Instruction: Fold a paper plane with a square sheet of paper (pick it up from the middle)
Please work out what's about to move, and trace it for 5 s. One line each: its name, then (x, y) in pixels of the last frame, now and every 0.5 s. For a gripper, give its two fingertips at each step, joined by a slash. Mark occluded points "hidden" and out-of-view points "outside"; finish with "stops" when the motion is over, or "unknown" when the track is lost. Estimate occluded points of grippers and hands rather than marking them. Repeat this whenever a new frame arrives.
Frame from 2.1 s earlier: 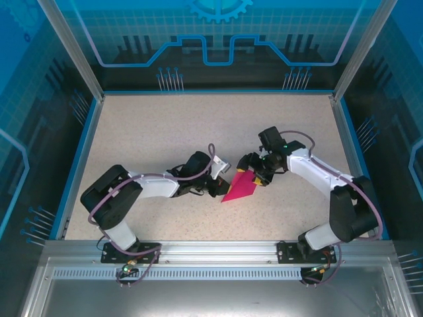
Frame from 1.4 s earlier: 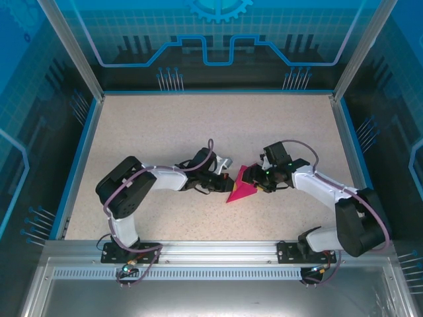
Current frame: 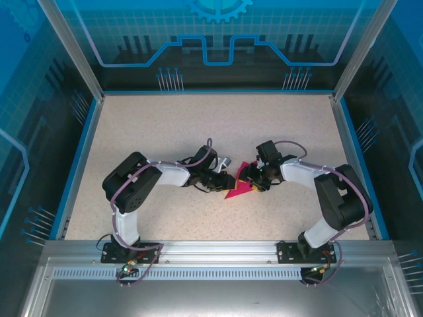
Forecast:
robot's left gripper: (233, 189)/(236, 188) (234, 188)/(237, 188) (229, 181)/(233, 180) (235, 185)/(237, 184) (234, 187)/(236, 187) stops

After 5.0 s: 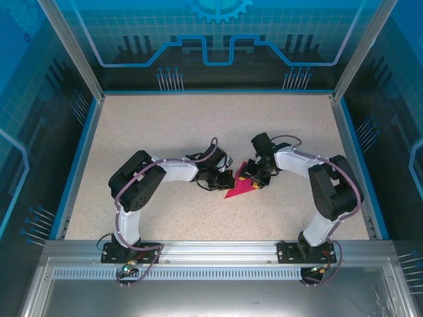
robot's right gripper: (242, 179)/(251, 185) (244, 175)/(247, 176) (237, 178)/(237, 179) (248, 177)/(248, 177) (251, 170)/(252, 170) (235, 182)/(235, 182) (233, 183)/(233, 183) (238, 177)/(238, 177) (232, 181)/(232, 181) (253, 171)/(253, 171) (253, 163)/(253, 163)

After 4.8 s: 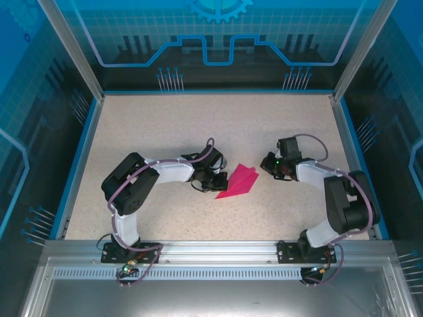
robot's left gripper: (225, 190)/(225, 190) (225, 190)/(226, 190) (227, 190)/(229, 190) (225, 196)/(227, 195) (223, 191)/(224, 191) (222, 192)/(223, 192) (223, 190)/(226, 190) (221, 195)/(224, 194) (219, 195)/(222, 194) (217, 196)/(217, 196) (219, 194)/(219, 194)
robot's right gripper: (263, 166)/(263, 166) (234, 180)/(234, 180) (232, 183)/(232, 183) stops

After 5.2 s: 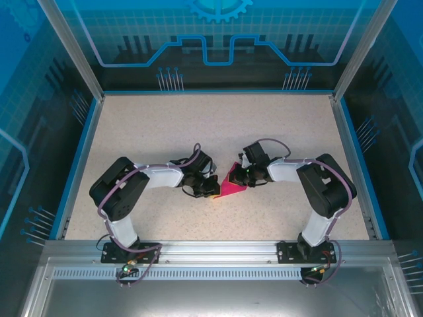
robot's left gripper: (218, 195)/(219, 195) (218, 194)/(219, 194) (218, 194)/(219, 194) (218, 194)/(218, 194) (218, 194)/(218, 194) (218, 194)/(218, 194) (218, 194)/(218, 194) (218, 193)/(218, 193) (217, 194)/(218, 194) (210, 191)/(216, 190) (194, 173)/(213, 169)
robot's right gripper: (230, 182)/(230, 182) (232, 181)/(232, 181) (224, 188)/(224, 188) (240, 179)/(240, 179) (232, 182)/(232, 182) (242, 178)/(242, 178) (264, 171)/(264, 171) (235, 180)/(235, 180) (227, 183)/(227, 183) (228, 179)/(230, 180) (245, 171)/(255, 179)

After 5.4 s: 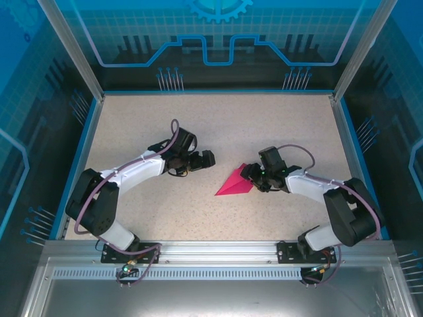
pink folded paper: (239, 182) (239, 182) (239, 182) (236, 163) (229, 145) (226, 146) (212, 149) (194, 151) (195, 162) (195, 168) (196, 169)
robot's left gripper: (191, 168)/(211, 163) (191, 169)/(211, 163) (190, 169)/(210, 162) (200, 170)/(215, 159) (217, 162)/(223, 149) (221, 152)/(222, 149) (218, 156)/(218, 156) (186, 158)/(186, 158) (195, 172)/(208, 174) (179, 158)/(198, 148) (155, 162)/(173, 149)
robot's right gripper: (243, 175)/(252, 182) (238, 172)/(244, 178) (232, 175)/(236, 178) (233, 159)/(233, 159) (225, 141)/(226, 142) (223, 144)/(223, 145) (233, 146)/(239, 153) (245, 155)/(259, 161) (251, 158)/(267, 164) (214, 173)/(225, 173) (185, 180)/(193, 179)

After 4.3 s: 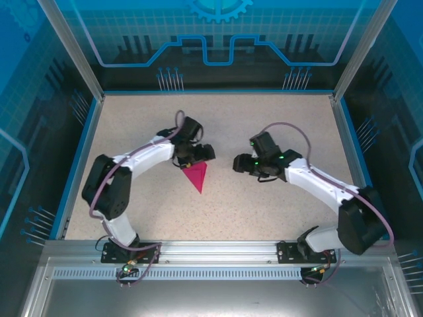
pink folded paper: (195, 168) (195, 169) (199, 170) (210, 173) (211, 173) stops
robot's left gripper: (193, 165)/(211, 159) (161, 158)/(180, 146) (155, 164)/(173, 150) (163, 172)/(179, 158) (180, 180)/(194, 168) (195, 184)/(204, 175) (201, 184)/(207, 178) (203, 182)/(208, 177) (204, 181)/(209, 176) (208, 177)/(208, 176) (211, 177)/(211, 177)
robot's right gripper: (237, 166)/(251, 169) (184, 178)/(192, 177) (194, 183)/(202, 181) (213, 189)/(221, 185) (210, 179)/(217, 179) (217, 181)/(222, 182) (218, 179)/(222, 181) (218, 179)/(222, 181) (218, 179)/(223, 181) (218, 179)/(224, 181) (216, 177)/(227, 173)

